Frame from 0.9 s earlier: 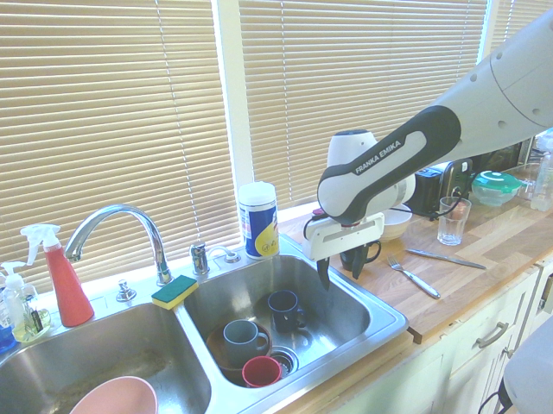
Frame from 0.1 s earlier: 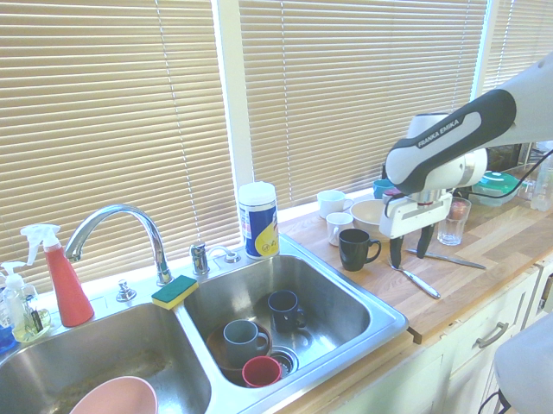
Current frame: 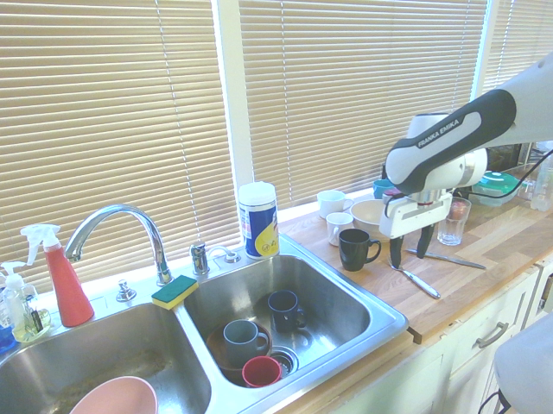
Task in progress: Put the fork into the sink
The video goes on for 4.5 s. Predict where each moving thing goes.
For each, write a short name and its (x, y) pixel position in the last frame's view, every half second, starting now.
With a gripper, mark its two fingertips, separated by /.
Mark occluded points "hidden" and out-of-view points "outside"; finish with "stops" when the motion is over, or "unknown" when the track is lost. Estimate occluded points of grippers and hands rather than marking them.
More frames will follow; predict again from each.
silver fork: (414, 278) (414, 278) (414, 278) (414, 279) (414, 278) (402, 271) (335, 246) (308, 279) (287, 321) (283, 342)
robot gripper: (396, 268)/(420, 258) (405, 285)/(427, 275) (402, 287)/(425, 278) (407, 285)/(420, 280) (411, 282)/(418, 279) (399, 274)/(405, 271) (333, 249)/(340, 247) (305, 282)/(312, 279) (284, 324)/(291, 321) (280, 344)/(286, 341)

